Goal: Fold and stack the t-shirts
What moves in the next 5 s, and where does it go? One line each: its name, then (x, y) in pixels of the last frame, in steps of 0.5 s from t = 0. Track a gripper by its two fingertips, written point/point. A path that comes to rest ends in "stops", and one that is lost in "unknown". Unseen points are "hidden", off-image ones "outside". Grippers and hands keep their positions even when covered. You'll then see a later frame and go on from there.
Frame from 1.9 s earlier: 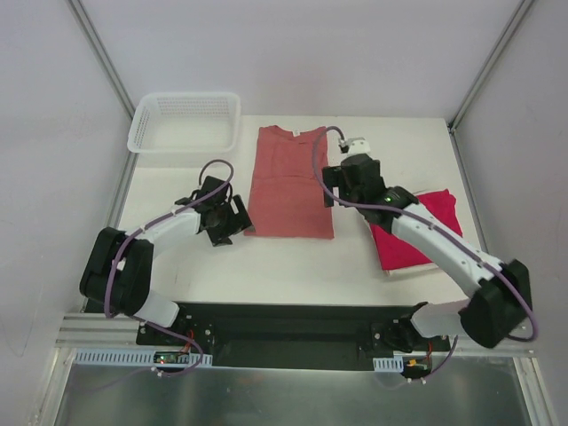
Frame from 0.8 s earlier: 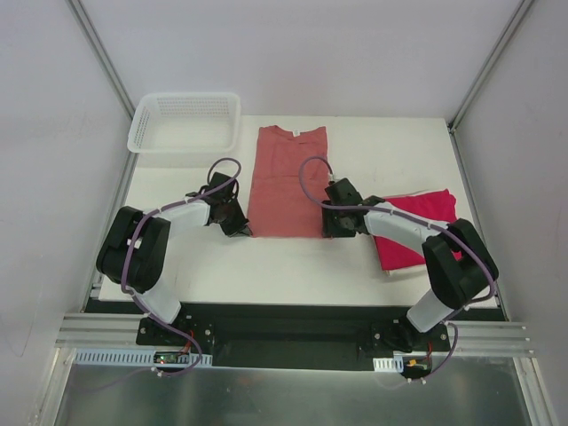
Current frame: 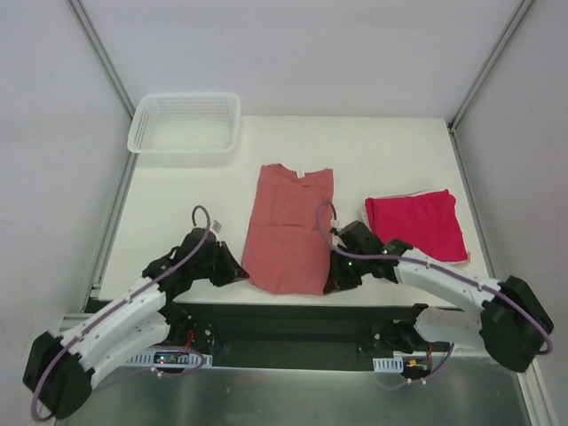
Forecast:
salmon pink t-shirt: (289, 231) (297, 223) (298, 216) (300, 207) (301, 203) (301, 203) (299, 208) (293, 247) (289, 262) (289, 262) (284, 263)
robot's left gripper: (247, 274)/(247, 273) (248, 250)/(249, 250) (249, 191)/(250, 191) (258, 165)/(259, 164) (252, 171)/(268, 162) (258, 183)/(282, 172) (262, 224)/(287, 213) (252, 270)/(278, 260) (237, 260)/(266, 252) (214, 252)/(243, 240) (210, 263)/(240, 250)
robot's right gripper: (325, 291)/(325, 291) (338, 267)/(338, 267) (350, 217)/(350, 217) (351, 186)/(351, 186) (337, 179)/(360, 185) (321, 183)/(345, 187) (307, 198)/(329, 204) (302, 245)/(328, 245) (324, 229)/(355, 227) (324, 259)/(353, 257) (321, 261)/(335, 261)

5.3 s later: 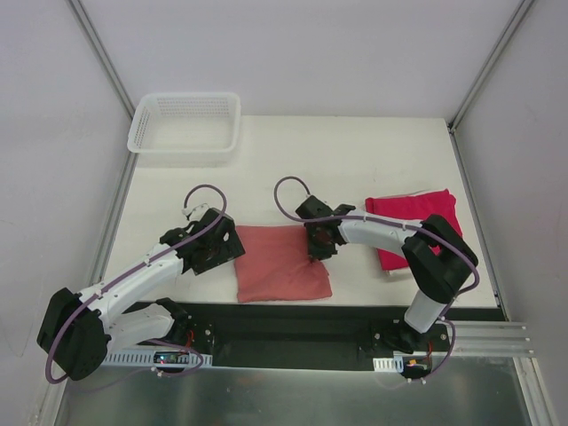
salmon pink t-shirt: (280, 264) (310, 254) (358, 236) (377, 223) (391, 217) (398, 214) (403, 213) (409, 220) (415, 229) (416, 228) (419, 231)
robot's left gripper: (210, 265)/(240, 252) (210, 265)/(238, 251) (208, 264)/(237, 251) (206, 263)/(235, 250) (204, 262)/(234, 250) (203, 262)/(232, 249) (203, 260)/(233, 248) (203, 257)/(233, 245) (202, 257)/(232, 246) (202, 256)/(231, 245) (204, 252)/(234, 241)
robot's right gripper: (313, 260)/(315, 259) (344, 240)/(344, 240) (379, 217)/(380, 217) (390, 203)/(391, 203) (406, 196)/(407, 196) (417, 195)/(417, 195) (420, 196)/(421, 196) (428, 203)/(429, 203) (449, 206)/(449, 206) (455, 205)/(457, 205) (437, 201)/(472, 205)

